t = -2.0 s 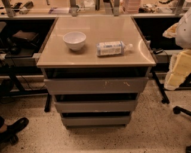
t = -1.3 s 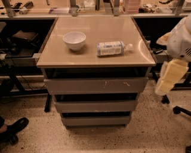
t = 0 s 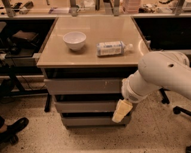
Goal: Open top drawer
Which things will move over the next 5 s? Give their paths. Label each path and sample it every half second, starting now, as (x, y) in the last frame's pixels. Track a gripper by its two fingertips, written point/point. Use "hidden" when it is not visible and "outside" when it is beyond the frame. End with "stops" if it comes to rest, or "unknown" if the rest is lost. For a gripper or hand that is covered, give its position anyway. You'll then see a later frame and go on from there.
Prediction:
robot gripper with yellow fingers: (123, 81)/(115, 121) (120, 79)/(112, 119) (118, 77)/(109, 117) (117, 75)/(108, 115) (117, 73)/(107, 112) (113, 76)/(105, 115) (109, 79)/(104, 118) (107, 89)/(105, 128) (105, 87)/(105, 126) (110, 84)/(108, 121) (114, 81)/(112, 115)

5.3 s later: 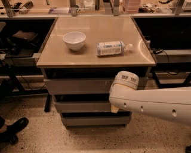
robot gripper with yellow fingers: (118, 78)/(114, 112) (119, 74)/(116, 104) (120, 72)/(116, 101) (120, 71)/(115, 101) (120, 71)/(115, 103) (121, 74)/(115, 106) (120, 72)/(114, 104) (119, 70)/(113, 101) (119, 71)/(113, 101) (118, 73)/(113, 94) (117, 75)/(113, 91)

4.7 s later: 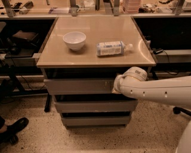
gray drawer with scratched front: (96, 81) (96, 82) (96, 82) (96, 83) (96, 84) (96, 85) (96, 85) (97, 87) (97, 87) stops
robot gripper with yellow fingers: (118, 74)/(113, 92) (117, 76)/(113, 91) (117, 77)/(113, 91) (117, 78)/(113, 91) (117, 79)/(114, 92) (118, 81)/(115, 94) (118, 82)/(115, 95) (118, 85)/(116, 97) (119, 86)/(117, 98) (119, 87)/(117, 99) (119, 89)/(117, 101)

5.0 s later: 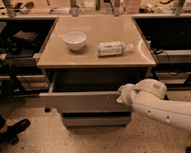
gray drawer with scratched front: (97, 88) (97, 89) (97, 90) (97, 91) (97, 92) (97, 93) (97, 93) stops
robot gripper with yellow fingers: (119, 89)/(117, 101) (120, 90)/(118, 102) (121, 92)/(119, 104) (122, 94)/(120, 105) (123, 95)/(121, 107) (124, 97)/(122, 109) (124, 98)/(122, 110) (125, 99)/(123, 111) (126, 101)/(123, 112) stops

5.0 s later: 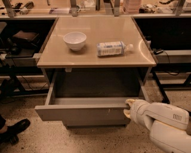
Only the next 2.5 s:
robot gripper with yellow fingers: (127, 102)/(124, 112) outside outside outside outside (160, 147)/(164, 152)

